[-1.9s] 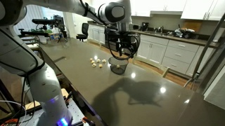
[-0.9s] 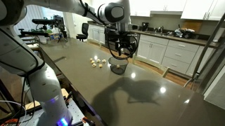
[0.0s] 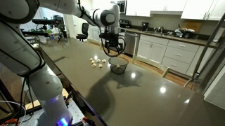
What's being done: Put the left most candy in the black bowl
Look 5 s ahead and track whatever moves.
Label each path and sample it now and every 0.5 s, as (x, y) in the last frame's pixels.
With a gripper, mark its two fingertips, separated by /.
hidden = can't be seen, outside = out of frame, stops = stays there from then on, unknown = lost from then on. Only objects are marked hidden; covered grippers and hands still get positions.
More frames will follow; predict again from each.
gripper: (119, 55)/(109, 54) (111, 55)/(102, 54) (106, 54)/(97, 53) (102, 56)/(94, 54) (101, 58)/(93, 56) (103, 58)/(94, 57) (104, 62)/(95, 61) (104, 63)/(96, 62) (105, 64)/(97, 63) (104, 65)/(97, 64) (102, 65)/(99, 65)

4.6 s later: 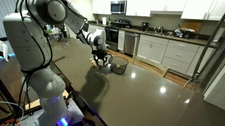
small yellow wrapped candy: (101, 66) (101, 66) (100, 66) (102, 64) (103, 61) (105, 59) (105, 57) (108, 56) (113, 58) (115, 67) (115, 68)
gripper: (103, 65)/(98, 65) (102, 65)/(99, 65) (101, 65)/(99, 65) (103, 63)/(101, 63) (104, 60)/(103, 60) (106, 58)/(105, 58) (105, 56)/(104, 56) (109, 55)/(108, 55) (115, 56)/(113, 56) (118, 55)/(112, 55) (118, 53)/(110, 52)

